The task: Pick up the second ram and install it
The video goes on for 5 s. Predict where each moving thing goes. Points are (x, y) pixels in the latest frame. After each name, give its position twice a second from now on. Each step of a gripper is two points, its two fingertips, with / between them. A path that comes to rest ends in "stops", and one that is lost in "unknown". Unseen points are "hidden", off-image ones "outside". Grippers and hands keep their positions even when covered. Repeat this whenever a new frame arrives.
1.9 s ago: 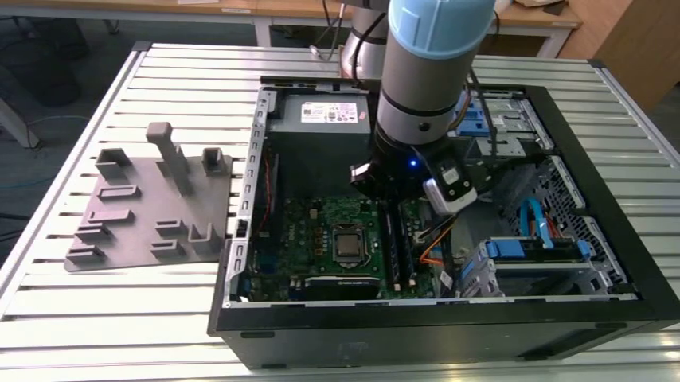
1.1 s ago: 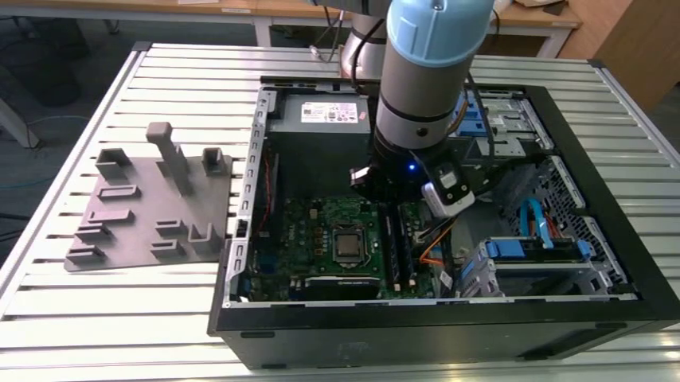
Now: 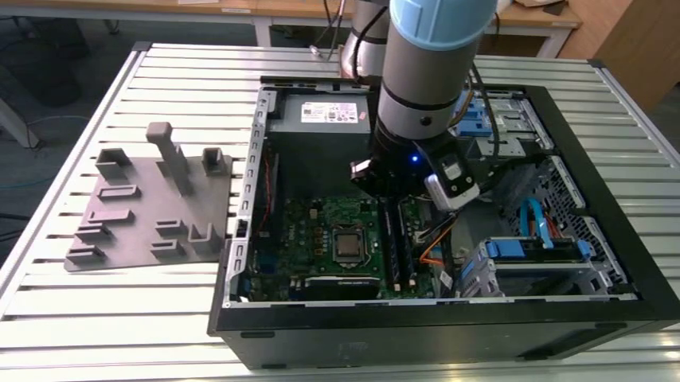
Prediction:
gripper: (391, 208)/(391, 208) (392, 220)/(392, 220) (394, 231)/(394, 231) (395, 238)/(395, 238) (395, 244)/(395, 244) (394, 249)/(394, 249) (394, 250)/(394, 250) (394, 250)/(394, 250) (396, 245)/(396, 245) (398, 238)/(398, 238) (399, 237)/(399, 237)

